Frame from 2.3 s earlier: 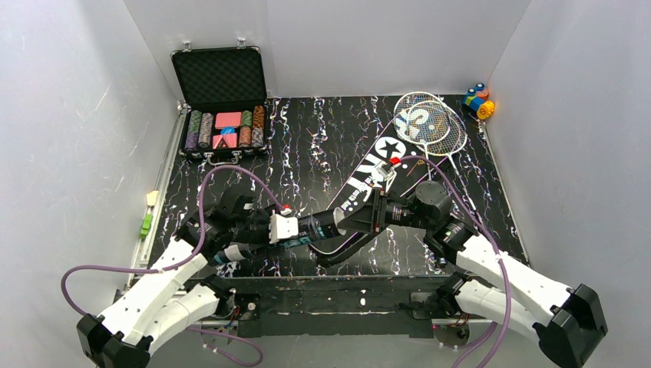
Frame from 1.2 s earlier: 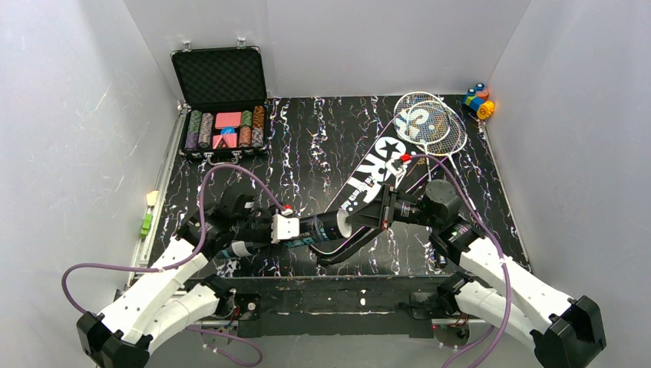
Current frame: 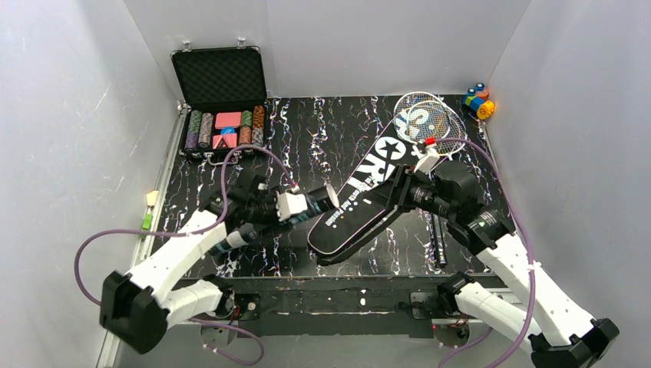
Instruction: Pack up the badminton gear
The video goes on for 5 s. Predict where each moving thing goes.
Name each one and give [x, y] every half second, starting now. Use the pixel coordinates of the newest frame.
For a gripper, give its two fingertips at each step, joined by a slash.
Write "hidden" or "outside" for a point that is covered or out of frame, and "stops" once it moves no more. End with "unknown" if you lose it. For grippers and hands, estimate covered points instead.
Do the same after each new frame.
black shuttlecock tube: [274, 222] [246, 202] [234, 195] [231, 195] [227, 197] stops
left gripper: [291, 203]/[300, 224] [259, 182]/[271, 199] [246, 174]/[258, 189] [253, 159]/[264, 172] [307, 175]/[308, 186] [363, 200]/[354, 210] [379, 208]/[368, 217] [379, 210]/[369, 219] [379, 209]/[372, 215] [378, 210]/[372, 214] [369, 208]/[364, 212]
right gripper: [369, 191]/[376, 203] [372, 198]/[379, 210] [376, 200]/[384, 211] [387, 193]/[396, 204] [408, 187]/[419, 199] [420, 190]/[431, 202] [420, 194]/[431, 206] [420, 195]/[431, 206] [416, 196]/[427, 207] stops

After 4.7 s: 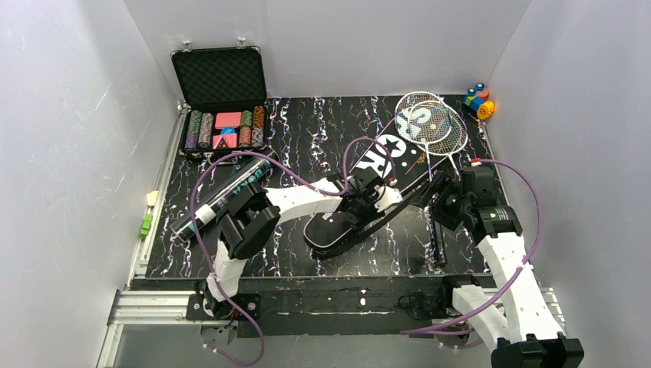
black racket bag: [373, 178] [368, 176] [362, 173] [356, 172] [352, 173] [349, 175] [339, 184] [337, 186] stops
white badminton racket: [455, 174] [450, 176] [444, 178] [438, 180] [434, 180] [430, 181] [425, 182] [423, 183] [421, 183] [417, 183] [416, 184]
white badminton racket: [427, 167] [423, 168] [418, 169] [412, 170] [409, 171] [406, 172] [402, 173] stops
left gripper: [376, 211]/[371, 216] [361, 205]/[356, 209] [343, 197]/[338, 200] [326, 192]/[322, 195] [324, 194]/[319, 197] [322, 196]/[318, 199] [345, 190]/[339, 195] [361, 194]/[354, 199] [358, 192]/[353, 195] [355, 189]/[351, 192] [352, 188]/[348, 191]
right gripper: [414, 197]/[425, 207] [411, 195]/[423, 205] [408, 192]/[421, 203] [406, 188]/[418, 203] [395, 181]/[405, 195] [384, 175]/[393, 186] [384, 176]/[392, 186] [384, 175]/[393, 186] [386, 172]/[397, 185] [400, 176]/[411, 184] [400, 184]/[411, 187]

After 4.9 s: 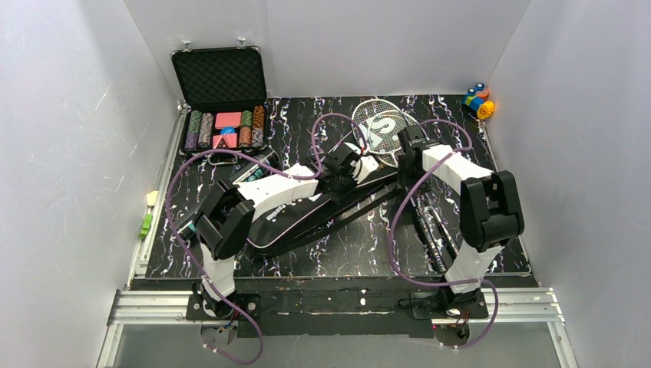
black racket bag: [334, 186] [333, 186] [331, 187] [329, 188] [328, 189] [328, 189] [328, 189] [326, 186] [322, 174] [323, 170] [325, 168]
white badminton racket: [416, 184] [415, 185] [412, 184] [409, 183] [420, 191] [426, 195] [426, 195] [424, 198] [413, 204] [418, 227] [396, 245]
white badminton racket: [399, 173] [403, 172] [416, 170] [430, 170] [431, 174] [432, 177] [432, 177] [432, 181] [428, 192] stops
left gripper: [352, 188]/[348, 191] [350, 188]/[346, 191] [347, 187]/[343, 190] [343, 187]/[339, 190] [336, 188]/[332, 191] [332, 188]/[328, 191] [332, 188]/[328, 191] [330, 185]/[326, 188] [325, 169]/[321, 172] [331, 167]/[327, 170] [333, 165]/[329, 168]
right gripper: [400, 184]/[411, 187] [401, 181]/[412, 184] [409, 177]/[419, 180] [416, 177]/[426, 179] [424, 179]/[433, 182] [428, 180]/[437, 183] [426, 179]/[436, 182] [424, 186]/[432, 189] [413, 211]/[419, 211] [418, 230]/[424, 231] [398, 247]/[404, 247]

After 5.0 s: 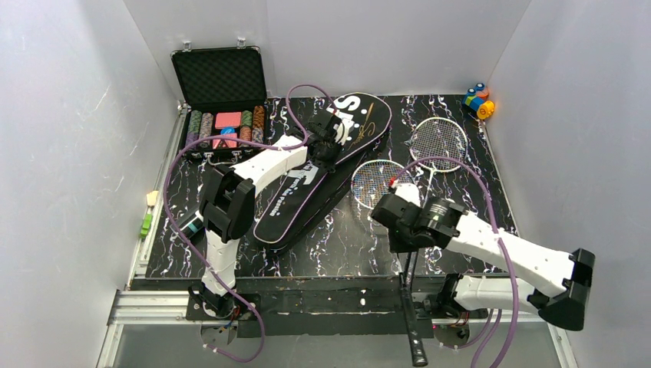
black racket bag: [325, 168] [325, 168] [325, 168] [325, 169] [325, 169] [324, 170] [324, 170] [326, 171] [327, 175] [325, 181] [325, 184]
white badminton racket: [394, 247] [382, 253] [379, 254] [379, 254] [379, 255] [380, 257] [383, 260] [373, 255] [356, 239] [354, 218] [357, 201]
left gripper: [334, 165]/[330, 168] [334, 165]/[330, 168] [334, 165]/[330, 168] [334, 166]/[330, 169] [334, 166]/[330, 169] [334, 167]/[330, 170] [334, 167]/[330, 170] [335, 168]/[331, 171] [336, 169]/[332, 172] [336, 174]/[332, 177] [337, 180]/[333, 183]
right gripper: [396, 249]/[402, 249] [380, 254]/[387, 254] [376, 256]/[384, 256] [374, 258]/[384, 258] [375, 259]/[383, 259] [377, 262]/[383, 262] [381, 267]/[387, 267] [371, 261]/[377, 261] [353, 240]/[359, 240] [350, 219]/[356, 219] [354, 202]/[360, 202]

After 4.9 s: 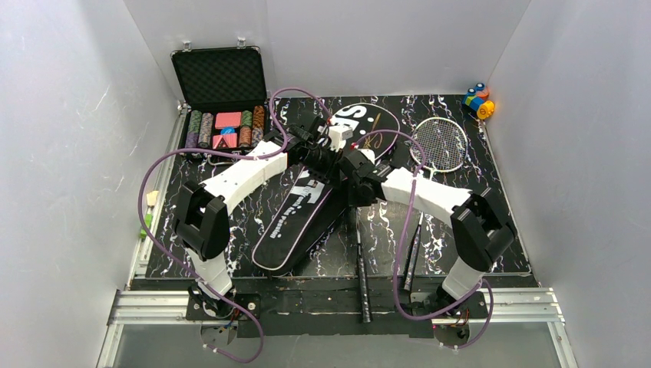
black racket bag: [325, 183] [324, 188] [323, 192] [323, 199] [322, 197] [318, 195] [316, 194] [316, 194] [317, 193] [319, 186] [320, 184]
white badminton racket: [357, 204] [355, 190] [352, 188] [341, 194] [339, 195] [336, 194] [335, 194] [335, 194] [335, 193] [337, 185] [338, 184]
white badminton racket: [428, 192] [428, 192] [428, 192] [428, 192] [428, 192] [428, 192] [429, 192] [419, 199] [397, 225] [388, 253] [374, 254]
left gripper: [337, 178]/[333, 181] [337, 185]/[333, 188] [337, 188]/[333, 191] [337, 190]/[333, 193] [331, 193]/[327, 196] [327, 193]/[323, 196] [325, 193]/[321, 196] [325, 193]/[321, 196] [326, 191]/[322, 194] [331, 181]/[327, 184] [331, 178]/[327, 181]
right gripper: [354, 205]/[360, 205] [353, 193]/[359, 193] [351, 185]/[357, 186] [354, 180]/[363, 185] [395, 183]/[408, 191] [411, 199]/[425, 204] [414, 204]/[424, 207] [406, 216]/[412, 218] [392, 247]/[398, 247] [388, 269]/[394, 268] [376, 270]/[382, 269]

